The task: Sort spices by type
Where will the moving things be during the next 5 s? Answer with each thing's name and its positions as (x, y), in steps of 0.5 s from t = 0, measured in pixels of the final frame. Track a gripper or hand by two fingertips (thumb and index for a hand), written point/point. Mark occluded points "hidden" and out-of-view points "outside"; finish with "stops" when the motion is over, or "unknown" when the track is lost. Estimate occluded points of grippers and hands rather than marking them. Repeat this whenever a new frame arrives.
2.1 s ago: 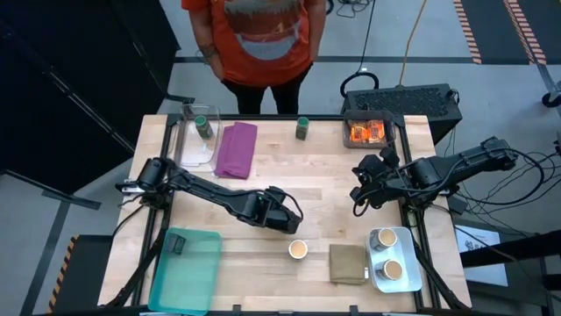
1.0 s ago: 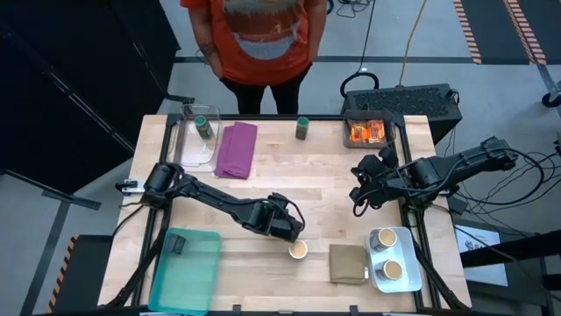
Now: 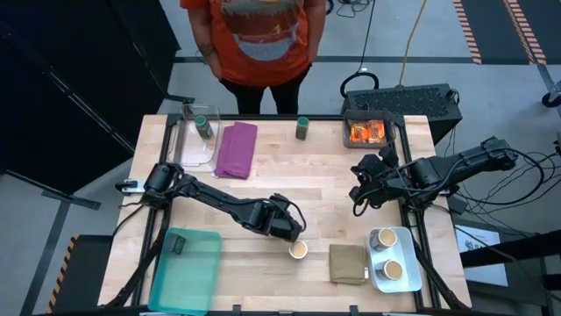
robot's left gripper: (281, 215)/(287, 219) (267, 212)/(273, 216) (223, 232)/(230, 236) (197, 244)/(204, 246) (201, 243)/(209, 245) (202, 244)/(212, 246) (202, 246)/(212, 248) (204, 249)/(214, 251) (199, 251)/(212, 254) (206, 247)/(218, 251) (238, 227)/(247, 237)
robot's right gripper: (352, 169)/(352, 169) (351, 169)/(351, 169) (346, 172)/(346, 172) (342, 174)/(342, 173) (342, 174)/(342, 173) (342, 173)/(342, 173) (342, 173)/(342, 173) (342, 173)/(342, 173) (342, 173)/(342, 173) (341, 173)/(341, 173) (333, 174)/(333, 174)

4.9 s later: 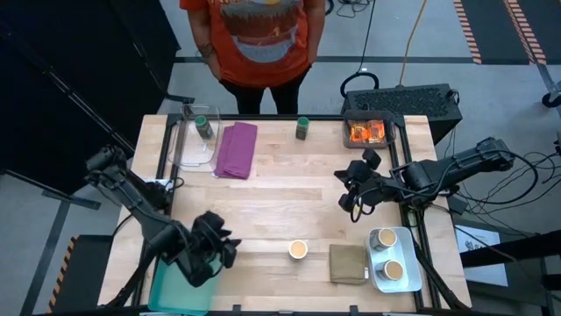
hand on the left: (220, 72)/(221, 81) (220, 72)/(221, 80) (219, 71)/(220, 80) (218, 69)/(219, 78) (218, 69)/(218, 77) (215, 69)/(214, 77) (216, 93)/(212, 102) (216, 111)/(209, 118) stops
hand on the right: (310, 58)/(309, 65) (310, 58)/(309, 65) (310, 57)/(309, 64) (307, 56)/(307, 63) (306, 54)/(306, 61) (310, 54)/(312, 62) (321, 95)/(331, 102) (316, 112)/(331, 115) stops
robot's left gripper: (232, 232)/(241, 240) (265, 210)/(270, 226) (277, 202)/(277, 217) (272, 181)/(272, 196) (250, 168)/(252, 183) (230, 162)/(232, 176) (222, 154)/(226, 168) (223, 153)/(228, 166) (219, 144)/(225, 157) stops
robot's right gripper: (335, 174)/(335, 173) (314, 184)/(314, 184) (308, 186)/(308, 186) (316, 178)/(316, 178) (332, 173)/(332, 173) (332, 158)/(332, 158) (319, 152)/(319, 152) (321, 138)/(321, 138) (309, 115)/(309, 115) (304, 122)/(304, 122) (301, 122)/(301, 122)

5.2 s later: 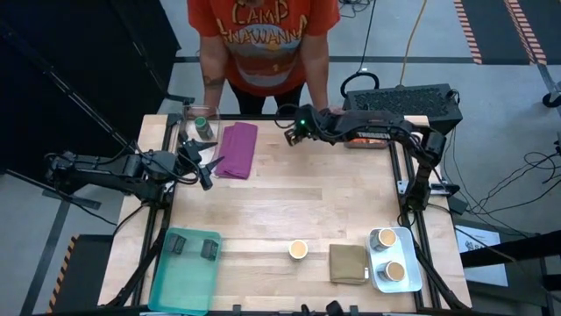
robot's left gripper: (218, 143)/(225, 156) (218, 143)/(225, 156) (218, 143)/(225, 156) (218, 143)/(225, 156) (218, 142)/(225, 156) (222, 143)/(228, 156) (223, 140)/(230, 154) (223, 139)/(229, 153) (223, 141)/(229, 155) (225, 144)/(231, 158) (235, 164)/(237, 179)
robot's right gripper: (299, 124)/(299, 124) (299, 125)/(299, 125) (300, 126)/(300, 126) (298, 135)/(298, 135) (301, 125)/(301, 125) (299, 125)/(299, 125) (290, 136)/(298, 134) (290, 137)/(301, 134) (292, 143)/(302, 140) (292, 145)/(300, 142) (311, 156)/(317, 150)

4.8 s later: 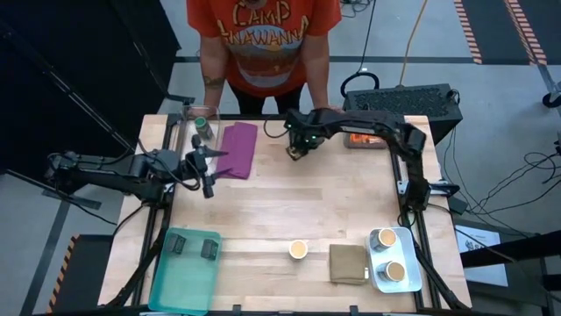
robot's left gripper: (229, 153)/(233, 168) (251, 178)/(249, 193) (274, 176)/(272, 190) (292, 175)/(288, 188) (296, 170)/(293, 184) (293, 171)/(290, 185) (292, 182)/(287, 196) (294, 183)/(286, 203) (302, 174)/(295, 198) (309, 180)/(301, 203) (309, 185)/(304, 203)
robot's right gripper: (301, 151)/(308, 146) (318, 168)/(324, 160) (319, 186)/(323, 177) (322, 194)/(326, 185) (321, 195)/(325, 185) (327, 195)/(331, 185) (336, 198)/(339, 188) (330, 200)/(334, 190) (327, 205)/(331, 195) (323, 205)/(326, 195) (322, 205)/(325, 194)

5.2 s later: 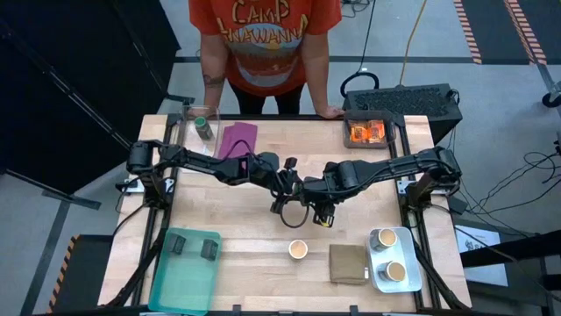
spice jar with green lid: hidden (299, 189) (286, 189) (276, 191) (273, 196) (275, 202) (272, 213) (273, 210) (274, 206) (282, 198) (298, 189)
hand on the right: (319, 114)/(333, 118) (319, 114)/(333, 118) (319, 114)/(333, 118) (319, 114)/(333, 118) (319, 114)/(333, 118) (319, 114)/(333, 118) (319, 114)/(333, 118) (319, 114)/(333, 118) (319, 114)/(333, 118) (320, 114)/(334, 117) (321, 103)/(333, 107)
robot's left gripper: (308, 187)/(305, 199) (308, 183)/(306, 196) (283, 181)/(280, 195) (278, 183)/(275, 198) (278, 189)/(274, 204) (278, 195)/(274, 210) (273, 206)/(270, 221) (274, 202)/(273, 218) (276, 197)/(276, 213) (279, 190)/(281, 212) (285, 186)/(289, 209)
robot's right gripper: (322, 204)/(324, 193) (324, 193)/(328, 176) (301, 197)/(306, 178) (275, 201)/(280, 182) (269, 204)/(273, 185) (280, 213)/(286, 194) (277, 223)/(281, 202) (272, 220)/(272, 200) (270, 212)/(270, 198) (277, 204)/(278, 191) (295, 191)/(299, 181)

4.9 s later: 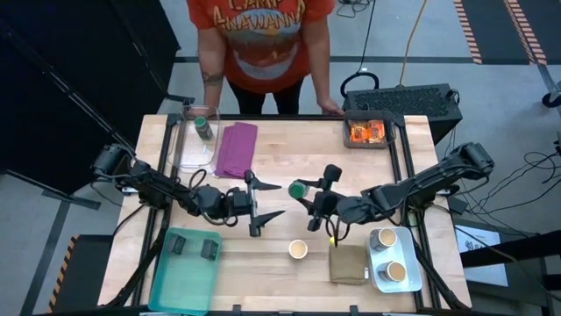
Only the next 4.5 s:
spice jar with green lid: (299, 190) (294, 188) (294, 187) (294, 187) (280, 171) (231, 146) (191, 137) (194, 136) (195, 142) (198, 144)
hand on the right: (323, 111)/(337, 115) (313, 68)/(316, 77) (310, 63)/(314, 73) (309, 47)/(311, 54) (306, 54)/(307, 61) stops
robot's left gripper: (281, 187)/(284, 211) (289, 177)/(294, 200) (293, 175)/(299, 197) (294, 178)/(298, 193) (280, 163)/(288, 175) (225, 134)/(236, 142) (185, 127)/(198, 130) (188, 130)/(199, 130) (187, 137)/(198, 134) (187, 140)/(198, 137)
robot's right gripper: (295, 193)/(299, 182) (291, 191)/(294, 180) (291, 190)/(295, 179) (291, 190)/(295, 179) (289, 193)/(298, 173) (294, 176)/(304, 159) (291, 167)/(301, 150) stops

